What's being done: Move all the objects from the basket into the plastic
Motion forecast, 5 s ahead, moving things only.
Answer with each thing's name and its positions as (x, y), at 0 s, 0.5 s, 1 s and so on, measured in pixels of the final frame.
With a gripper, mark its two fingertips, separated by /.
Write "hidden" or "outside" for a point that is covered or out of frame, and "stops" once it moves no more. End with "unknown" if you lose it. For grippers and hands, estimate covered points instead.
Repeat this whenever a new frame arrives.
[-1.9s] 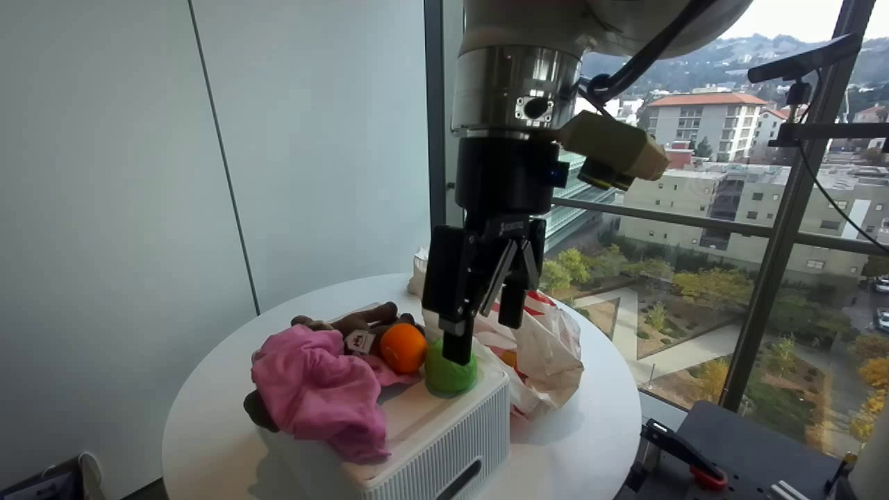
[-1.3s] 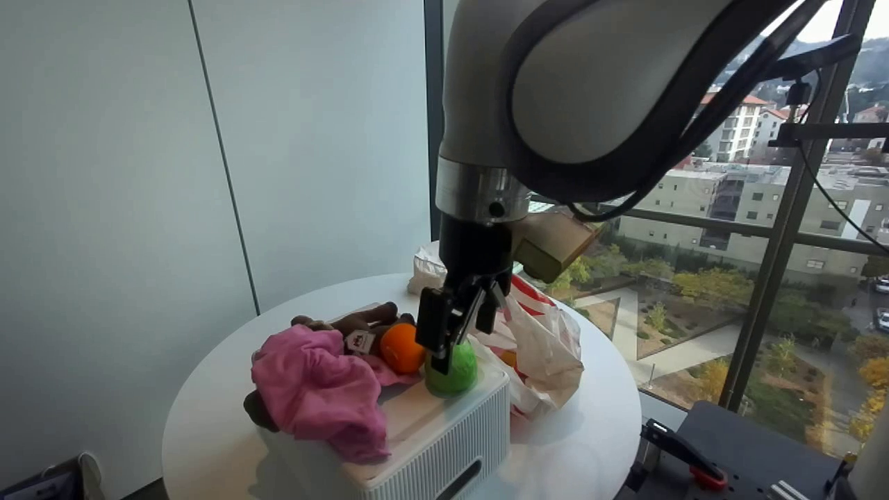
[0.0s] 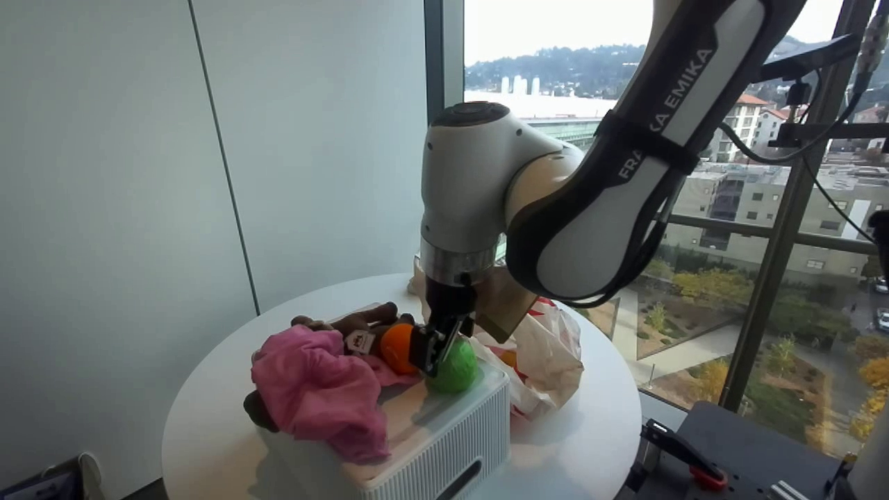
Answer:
green toy fruit: (451, 365) (451, 365) (481, 350) (506, 316) (500, 301) (487, 315) (476, 334) (469, 346) stops
gripper: (462, 335)/(430, 373) (455, 342)/(429, 371) (490, 343)/(462, 374) (512, 288)/(490, 320) (504, 271)/(480, 299) (501, 295)/(470, 323) (492, 309)/(455, 340) (431, 314)/(386, 352) (417, 311)/(370, 350) (422, 322)/(379, 356) (424, 332)/(391, 352)

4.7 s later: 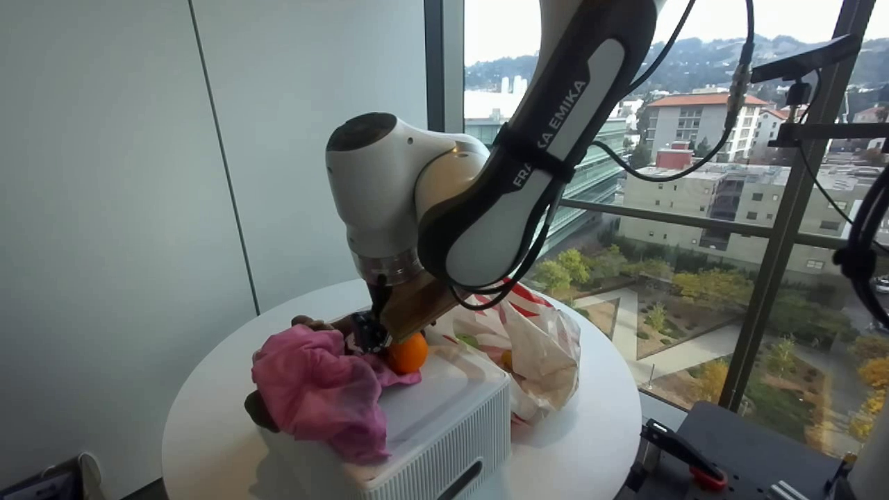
orange toy fruit: (404, 349) (411, 348) (476, 315) (491, 310) (500, 321) (499, 357) (497, 364) stops
gripper: (427, 322)/(384, 352) (422, 334)/(388, 353) (484, 299)/(455, 325) (515, 276)/(492, 303) (499, 295)/(477, 318) (499, 283)/(466, 314) (472, 276)/(436, 312) (398, 320)/(341, 356) (353, 359)/(297, 400) (368, 378)/(323, 425) (361, 397)/(339, 421)

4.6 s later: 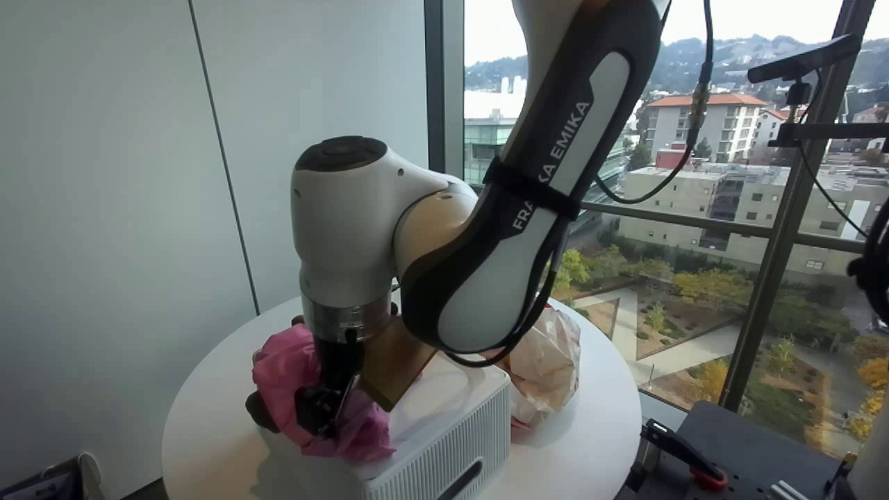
pink cloth: (326, 392) (333, 388) (361, 369) (400, 290) (445, 273) (495, 287) (529, 305) (515, 317) (490, 319) (502, 329) (502, 341)
red plush radish with green leaves: (303, 389) (304, 389) (325, 386) (352, 384) (361, 383) stops
gripper: (369, 384)/(328, 430) (362, 399)/(344, 417) (397, 367)/(393, 372) (421, 277)/(416, 281) (485, 218)/(480, 222) (546, 240)/(542, 245) (537, 289)/(533, 294) (521, 303)/(516, 307) (489, 303)/(484, 305) (504, 313)/(500, 315) (503, 328)/(492, 330)

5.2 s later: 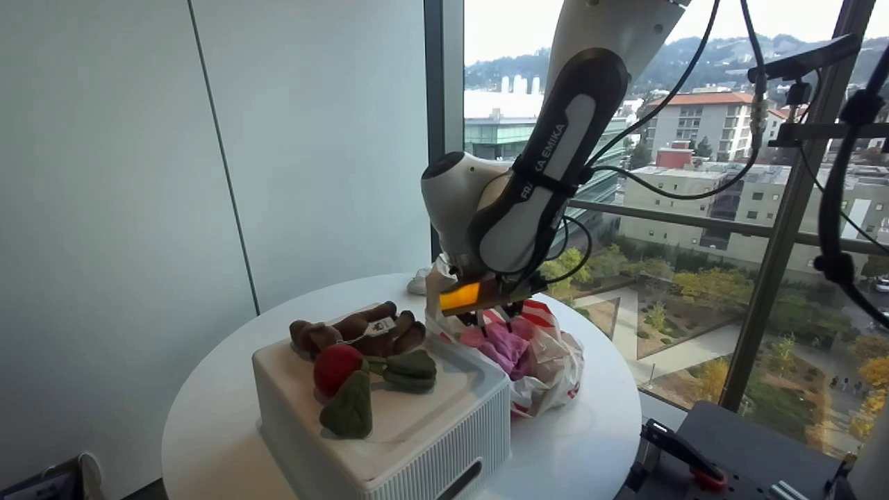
red plush radish with green leaves: (361, 383) (361, 383) (361, 383) (361, 383) (360, 381) (373, 335) (445, 244) (510, 256) (504, 304) (500, 321) (490, 328)
gripper: (508, 329)/(487, 334) (486, 302)/(440, 319) (409, 298)/(352, 318) (374, 358)/(317, 384) (365, 375)/(336, 391) (364, 333)/(356, 337) (446, 230)/(438, 233) (518, 232)/(512, 236) (506, 297)/(501, 302) (501, 305)/(496, 309) (479, 315)/(474, 319)

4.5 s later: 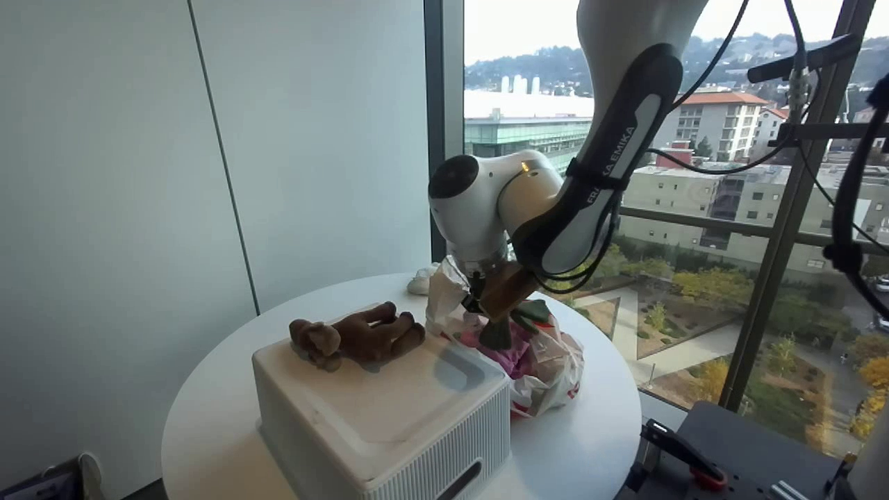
red plush radish with green leaves: (500, 322) (489, 329) (479, 335) stops
brown plush animal: (358, 337) (358, 337) (358, 338) (354, 342) (353, 344) (353, 344) (352, 344) (351, 313) (367, 252) (430, 271) (494, 289)
gripper: (502, 307)/(497, 311) (475, 314)/(470, 317) (475, 321)/(456, 332) (503, 318)/(470, 353) (435, 273)/(394, 311) (381, 297)/(329, 323) (378, 345)/(333, 366) (358, 339)/(340, 347) (364, 220)/(357, 221) (480, 154)/(474, 157) (553, 243)/(548, 247)

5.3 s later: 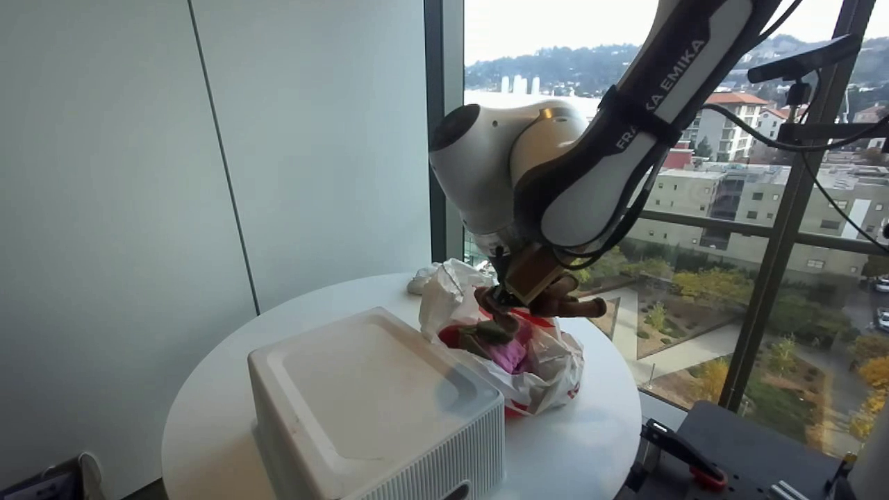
brown plush animal: (536, 301) (511, 316) (487, 333) (487, 343) (488, 344) (488, 342) (488, 339) (488, 339) (487, 338) stops
gripper: (539, 300)/(535, 305) (510, 313)/(505, 317) (485, 328)/(480, 330) (493, 346)/(477, 350) (502, 318)/(461, 325) (563, 298)/(516, 308) (584, 324)/(535, 333) (590, 344)/(543, 351) (571, 357)/(529, 362) (561, 370)/(541, 373) (570, 349)/(569, 349)

